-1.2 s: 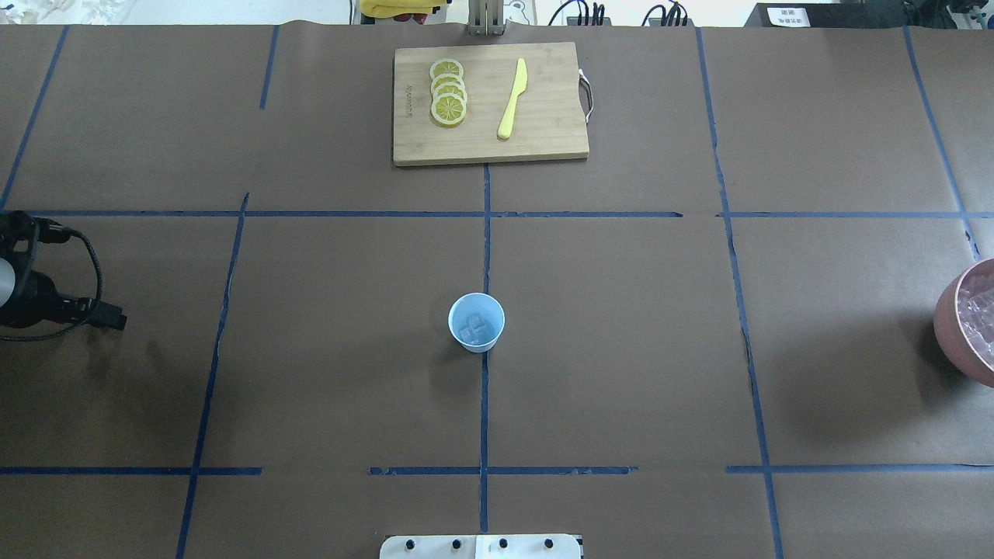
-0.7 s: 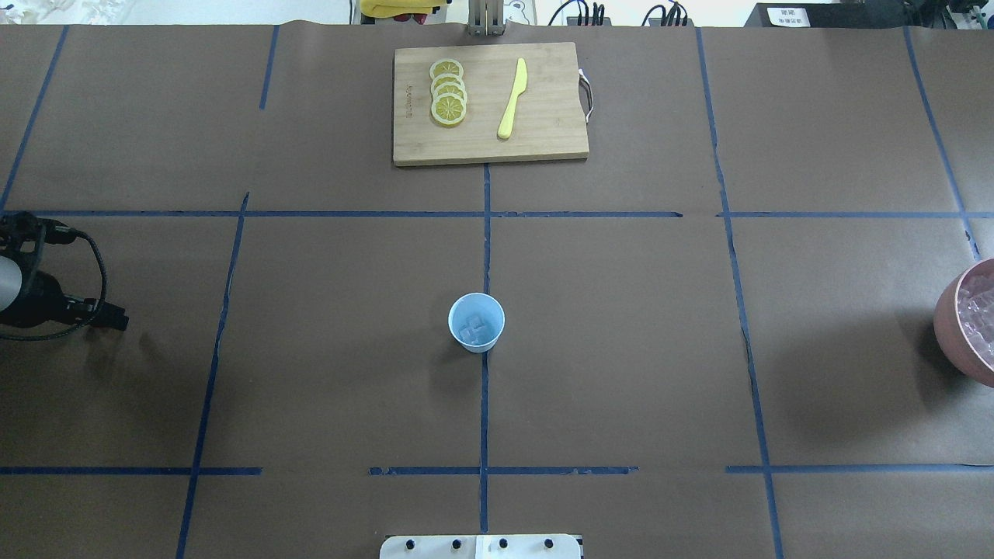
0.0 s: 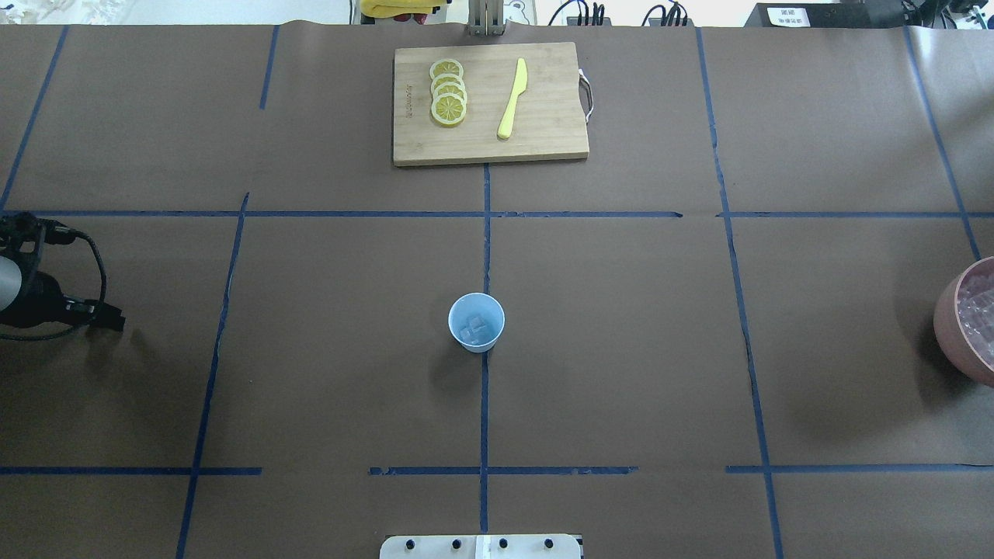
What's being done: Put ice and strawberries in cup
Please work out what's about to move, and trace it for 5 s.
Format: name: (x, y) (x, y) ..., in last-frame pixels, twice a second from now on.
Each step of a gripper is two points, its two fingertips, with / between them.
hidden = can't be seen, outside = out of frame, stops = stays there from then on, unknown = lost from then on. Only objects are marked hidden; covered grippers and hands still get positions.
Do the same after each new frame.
red strawberry: hidden hidden hidden hidden (342, 296) (388, 303) (434, 311) (474, 318) (477, 326) (480, 333) (480, 334)
robot's left gripper: (85, 330)/(129, 335) (102, 330)/(120, 333) (121, 313)/(141, 315) (196, 283)/(218, 281) (351, 311)/(373, 306) (433, 313)/(454, 306) (461, 325)/(482, 318) (462, 327)/(497, 315) (447, 328)/(505, 310) (342, 297)/(407, 298) (122, 233)/(183, 251)

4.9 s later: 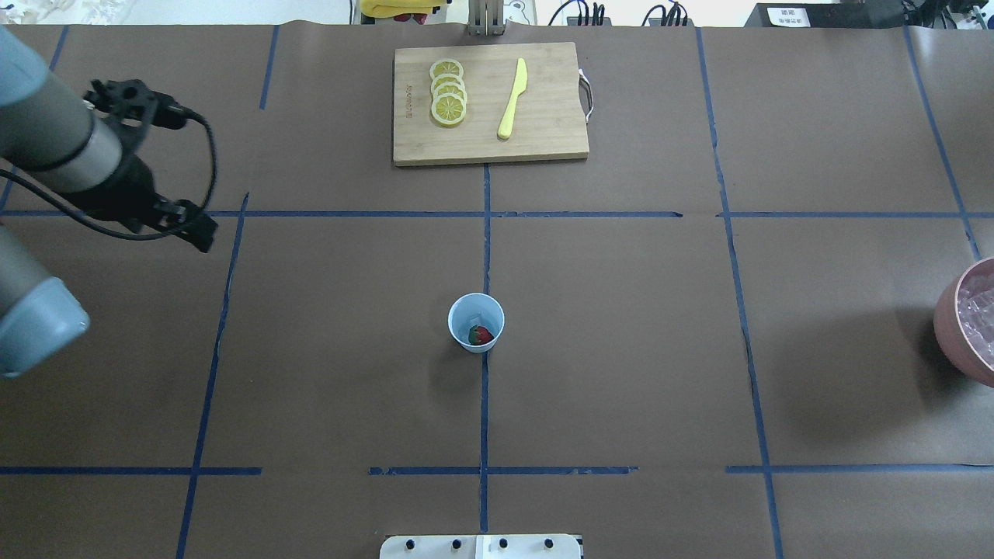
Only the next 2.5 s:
robot's left gripper: (148, 239)/(210, 256) outside outside outside stops

